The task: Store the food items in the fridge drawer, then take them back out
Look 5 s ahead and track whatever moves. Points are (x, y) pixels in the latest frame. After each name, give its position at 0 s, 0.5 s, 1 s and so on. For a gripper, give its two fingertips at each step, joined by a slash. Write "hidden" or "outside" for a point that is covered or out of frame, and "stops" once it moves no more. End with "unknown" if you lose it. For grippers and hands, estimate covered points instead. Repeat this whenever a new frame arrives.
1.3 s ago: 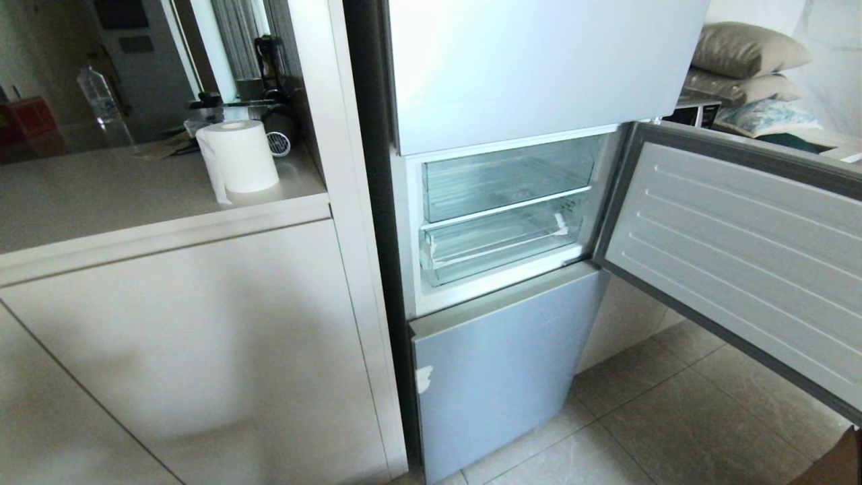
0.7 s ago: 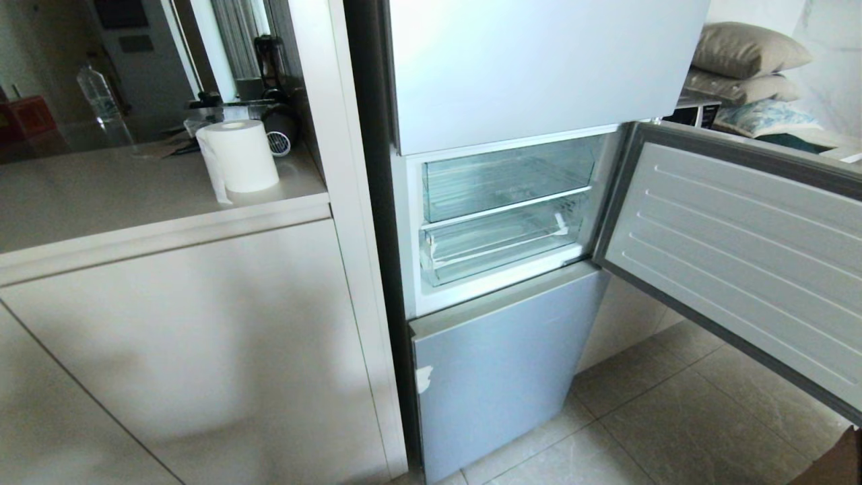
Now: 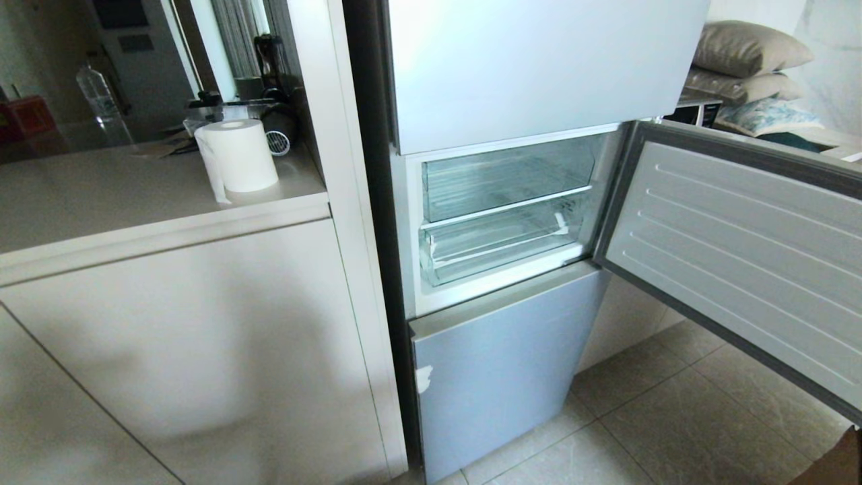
silver fridge door with tape strips: (765, 248) (765, 248) (765, 248) (765, 248) (765, 248) (764, 252) (761, 259) (757, 266) (750, 273) (713, 285) (568, 267)
robot's right gripper: outside outside outside outside outside outside outside outside outside (778, 266)/(778, 267) (611, 237)/(612, 238)

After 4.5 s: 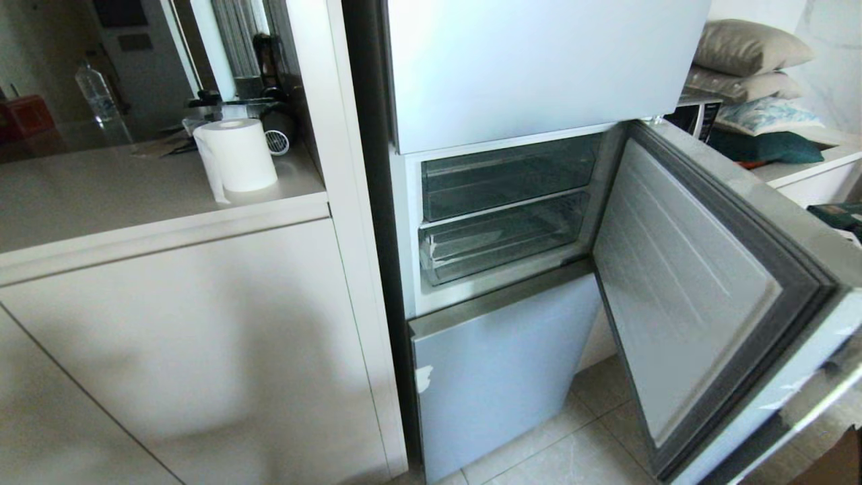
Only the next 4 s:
silver fridge door with tape strips: (708, 286) (567, 266) (554, 257) (539, 245) (527, 231) stops
robot's right gripper: (765, 264)/(765, 265) (602, 234)/(603, 235) (567, 234)/(568, 235) (540, 228)/(541, 229) (493, 218)/(494, 218) (512, 236)/(512, 236) (668, 280)/(669, 280) outside outside

